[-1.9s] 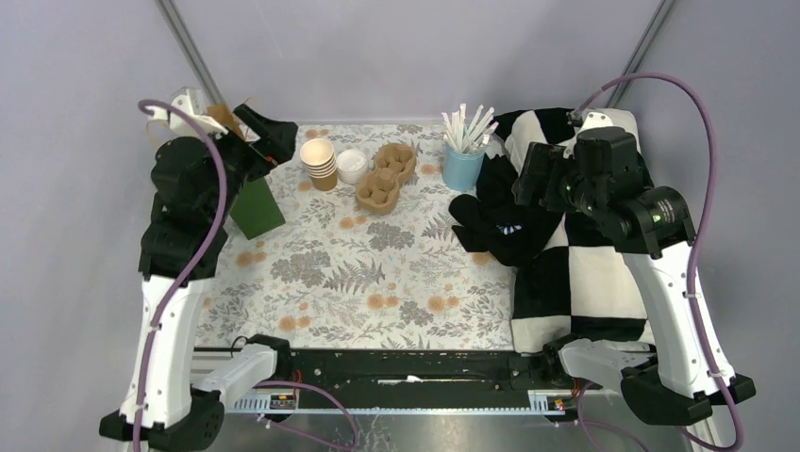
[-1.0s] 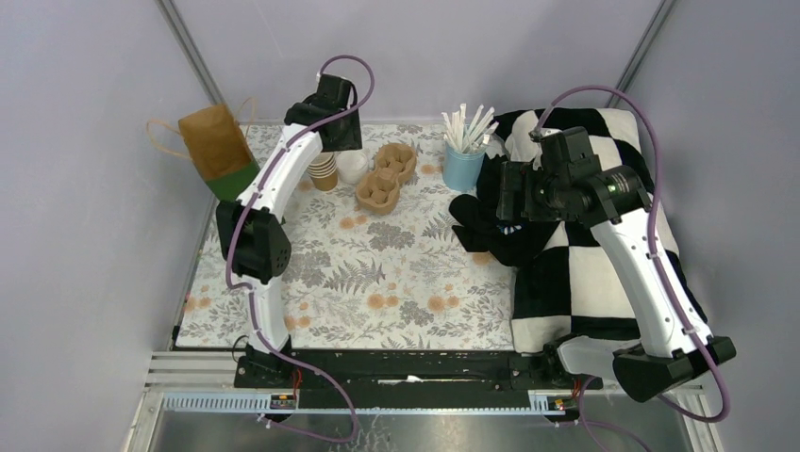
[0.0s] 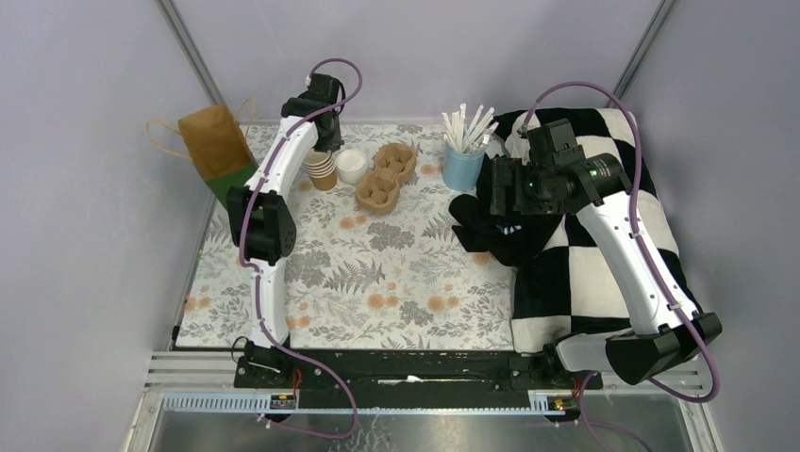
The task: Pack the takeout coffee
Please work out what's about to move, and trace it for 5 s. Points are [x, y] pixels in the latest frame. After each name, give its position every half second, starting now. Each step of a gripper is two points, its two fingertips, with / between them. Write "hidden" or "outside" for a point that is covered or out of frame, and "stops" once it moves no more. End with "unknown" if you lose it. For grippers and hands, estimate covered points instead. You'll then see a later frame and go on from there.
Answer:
brown paper cup: [318, 157] [318, 157] hidden hidden hidden [472, 252] hidden hidden [446, 260] stops
robot's left gripper: [326, 149]/[330, 149] [327, 149]/[327, 149] [325, 144]/[325, 144] [329, 123]/[329, 123] [416, 228]/[416, 228] [447, 262]/[447, 262] [461, 265]/[461, 265] [420, 211]/[448, 222] [354, 150]/[373, 150] [359, 159]/[368, 160] [360, 159]/[367, 160]
robot's right gripper: [492, 209]/[532, 209] [492, 209]/[532, 208] [492, 208]/[532, 208] [487, 208]/[527, 207] [495, 215]/[535, 215] [535, 220]/[581, 226] [545, 220]/[591, 228] [543, 218]/[589, 226] [519, 214]/[562, 217] [510, 207]/[553, 207] [509, 206]/[552, 206]

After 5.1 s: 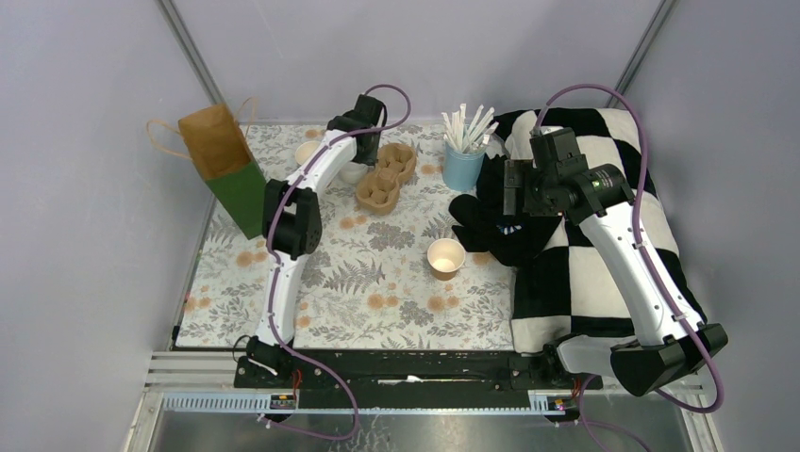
white plastic lid: [351, 162] [351, 162] [352, 161] [378, 116] [429, 172] [437, 176] [439, 179] [439, 181] [440, 183] stops
robot's left gripper: [361, 161]/[367, 162] [363, 163]/[364, 163] [360, 151]/[360, 151] [380, 110]/[380, 110] [428, 162]/[428, 162] [431, 165]/[431, 165] [433, 167]/[433, 167] [434, 169]/[434, 169] stops
robot's right gripper: [509, 206]/[551, 206] [509, 206]/[551, 206] [506, 204]/[548, 204] [472, 213]/[507, 215] [438, 187]/[458, 193] [441, 186]/[462, 192] [438, 179]/[458, 183] stops

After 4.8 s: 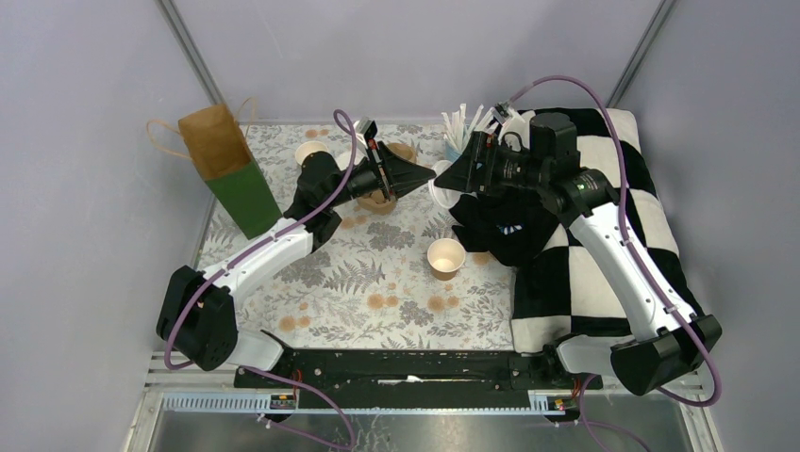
white plastic lid: [444, 184] [447, 187] [460, 217] [455, 253] [451, 258] [448, 256] stops
robot's left gripper: [436, 171]/[436, 171] [436, 179]/[436, 175] [406, 202]/[411, 189] [411, 243]/[420, 230] [406, 253]/[417, 240] [405, 256]/[416, 243] [405, 257]/[416, 244] [405, 260]/[418, 245] [416, 247]/[432, 228] [423, 257]/[441, 241] [423, 260]/[438, 248]
robot's right gripper: [435, 182]/[456, 184] [436, 184]/[458, 187] [445, 208]/[471, 211] [439, 249]/[468, 246] [437, 259]/[467, 251] [433, 257]/[464, 248] [433, 255]/[465, 244] [433, 253]/[466, 242] [454, 228]/[485, 233] [454, 252]/[482, 258] [452, 257]/[480, 263]

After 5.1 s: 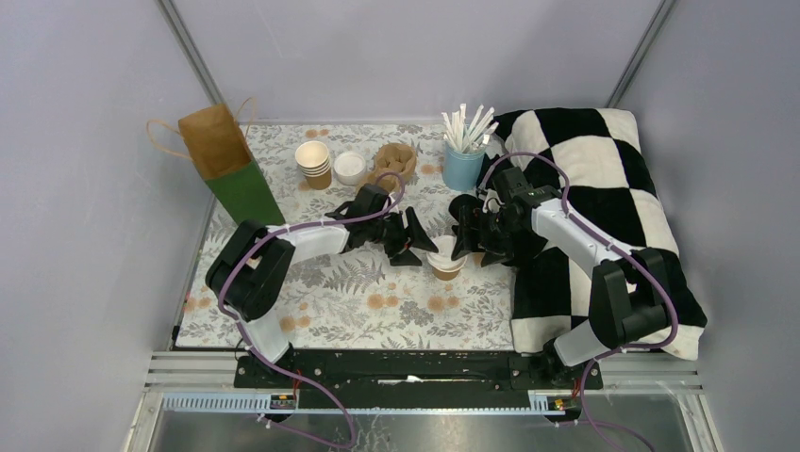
robot's right gripper: [452, 258]/[480, 264] [457, 258]/[480, 263] [459, 257]/[477, 261] [457, 255]/[475, 260] [459, 256]/[470, 260] [459, 256]/[469, 259] [452, 255]/[477, 267] [449, 254]/[467, 276] [451, 255]/[463, 272] [457, 257]/[466, 267] [454, 255]/[476, 268]

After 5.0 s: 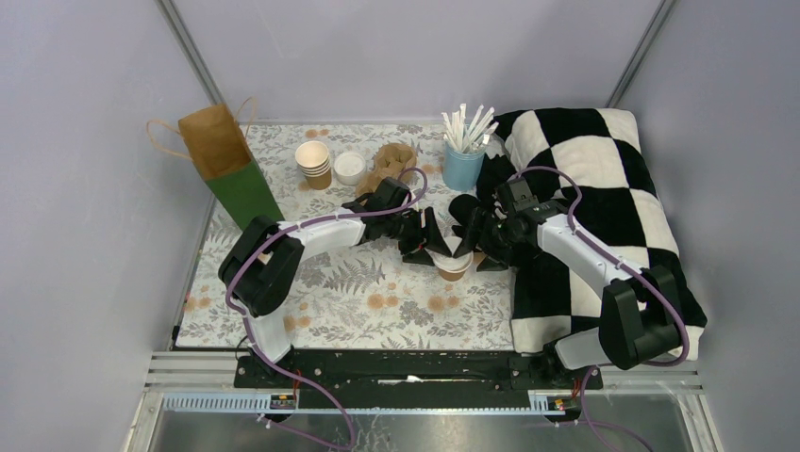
robot's left gripper: [436, 262]/[452, 253] [425, 245]/[445, 232] [438, 243]/[450, 235] [440, 246]/[452, 239] [440, 248]/[450, 241] [443, 248]/[454, 241] [443, 248]/[453, 242] [436, 251]/[455, 242] [435, 258]/[448, 252] stops
robot's right gripper: [454, 256]/[476, 268] [455, 257]/[475, 266] [454, 254]/[474, 264] [453, 254]/[473, 264] [453, 252]/[476, 263] [453, 250]/[474, 261] [459, 257]/[473, 265] [462, 260]/[473, 266] [459, 259]/[475, 266] [465, 266]/[483, 275] [463, 277]/[473, 284]

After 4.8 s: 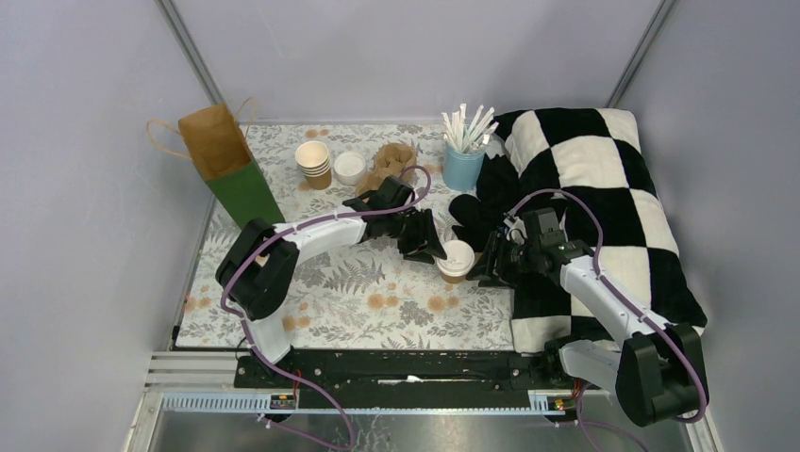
robot's left gripper: [436, 260]/[446, 256] [439, 262]/[449, 258] [440, 261]/[450, 257] [440, 259]/[449, 254] [440, 251]/[453, 246] [434, 245]/[448, 239] [435, 248]/[448, 242] [431, 238]/[449, 230] stops
robot's right gripper: [466, 277]/[478, 283] [462, 274]/[470, 283] [461, 269]/[470, 280] [459, 268]/[466, 277] [464, 259]/[480, 270] [468, 243]/[479, 252] [468, 237]/[479, 248] stops

